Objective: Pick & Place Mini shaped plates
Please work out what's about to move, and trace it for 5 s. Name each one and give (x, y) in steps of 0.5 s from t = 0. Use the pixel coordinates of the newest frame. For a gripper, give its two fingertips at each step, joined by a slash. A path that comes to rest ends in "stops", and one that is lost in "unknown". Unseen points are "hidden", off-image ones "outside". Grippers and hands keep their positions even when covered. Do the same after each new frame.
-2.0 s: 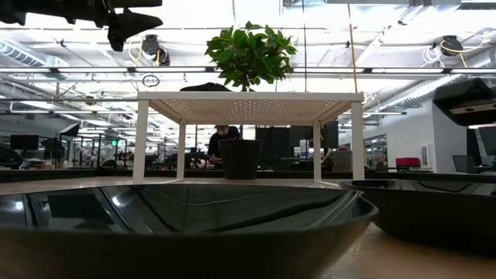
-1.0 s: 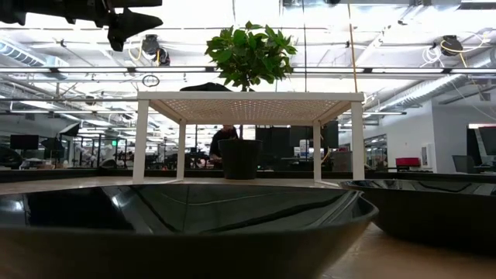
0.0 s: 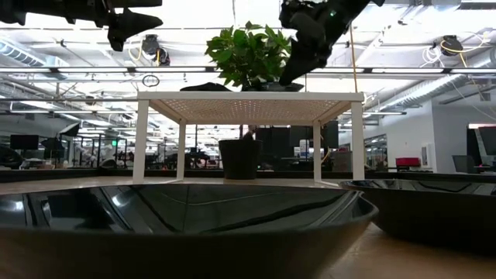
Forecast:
small black plate: hidden hidden hidden hidden hidden hidden hidden hidden hidden (274, 5) (269, 67)
robot's right gripper: (284, 82)/(284, 82) (289, 46)/(289, 51) outside outside outside outside outside outside outside (289, 14)/(289, 14) (288, 67)/(288, 67)

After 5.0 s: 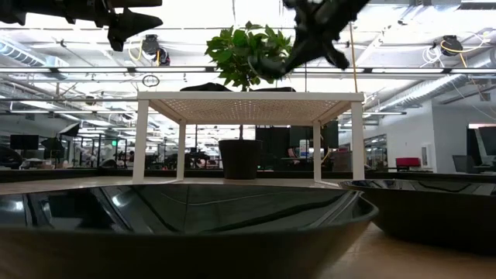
small black plate: (269, 67) (274, 84) (276, 89) stops
small black plate: (446, 213) (446, 213) (446, 213) (446, 213) (446, 213) (446, 213) (446, 213) (455, 214) (441, 173) (391, 119) (330, 76)
robot's right gripper: (288, 67)/(288, 67) (290, 86)/(290, 86) (290, 84)/(292, 86) (286, 39)/(290, 51) outside/(326, 7) (454, 138)/(433, 152) (472, 178)/(453, 191) (456, 185)/(451, 188) (434, 171)/(434, 171) (368, 32)/(368, 32) outside

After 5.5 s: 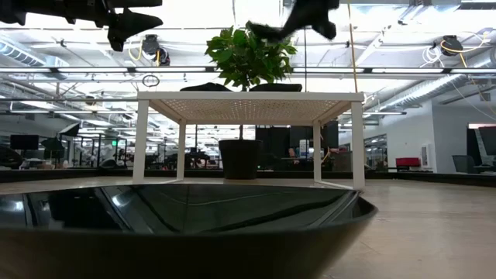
small black plate: (269, 33) (282, 71) (280, 82) (279, 86) stops
robot's left gripper: (164, 20)/(162, 1) (164, 20)/(162, 1) (164, 20)/(162, 1) (164, 20)/(162, 1) (164, 19)/(162, 1) (164, 20)/outside (159, 11)/outside outside outside outside outside
robot's right gripper: (285, 28)/(285, 28) (295, 71)/(295, 71) (290, 73)/(291, 74) (305, 14)/(304, 27) outside outside/(393, 13) (426, 34)/(404, 45) (474, 13)/(439, 28) (489, 2)/(450, 19) (489, 6)/(451, 23) outside/(456, 27)

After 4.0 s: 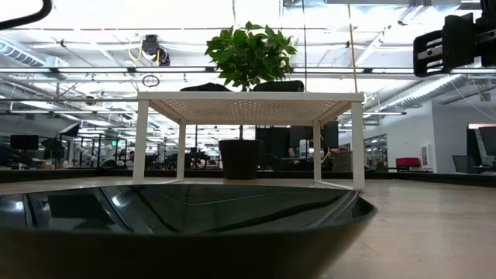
small black plate: hidden hidden hidden hidden hidden hidden (104, 73) (258, 11) (282, 33) (283, 32) (266, 44)
robot's left gripper: outside outside outside outside outside outside (111, 50)/(111, 50) outside (262, 28)/(262, 28) (259, 25)/(259, 25) (262, 58)/(263, 58)
robot's right gripper: (489, 2)/(450, 19) (489, 6)/(451, 23) outside/(456, 27) outside/(456, 28) outside/(456, 27) outside/(456, 28) (483, 9)/(447, 25) (391, 41)/(380, 48) (338, 40)/(340, 46) (316, 23)/(320, 36) (316, 26)/(320, 35)

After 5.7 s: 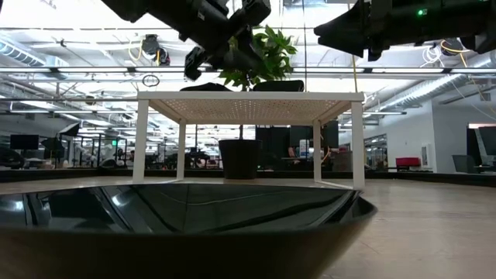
small black plate: (172, 234) (172, 234) (172, 234) (168, 228) (159, 210) (209, 183) (284, 20) (271, 18) (270, 84) hidden hidden
robot's left gripper: (256, 64)/(264, 57) outside (218, 100)/(212, 85) (175, 176)/(154, 167) (183, 212)/(168, 213) (193, 188)/(193, 188) outside (254, 19)/(255, 17) (248, 56)/(249, 54) outside outside
robot's right gripper: (316, 31)/(320, 40) (320, 28)/(322, 37) (323, 24)/(325, 34) (323, 24)/(325, 34) (323, 25)/(325, 34) (324, 33)/(325, 41) (338, 2)/(339, 11) outside outside outside/(351, 6) (341, 11)/(344, 15)

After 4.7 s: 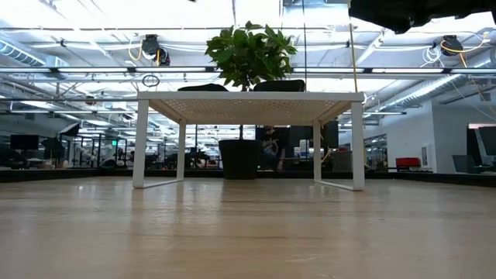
small black plate: hidden hidden hidden hidden hidden hidden (248, 81) (261, 78) (271, 78) stops
robot's left gripper: outside outside (193, 17)/(197, 4) (194, 23)/(197, 12) (194, 24)/(197, 13) (194, 23)/(197, 13) (194, 24)/(197, 13) (194, 24)/(197, 13) stops
robot's right gripper: (352, 4)/(350, 12) (309, 8)/(315, 14) (258, 87)/(266, 93) (258, 106)/(265, 112) (258, 107)/(262, 111) (258, 108)/(259, 108) (260, 81)/(260, 81) (284, 57)/(284, 57) (285, 70)/(285, 70) (286, 66)/(288, 67) (284, 62)/(289, 63)

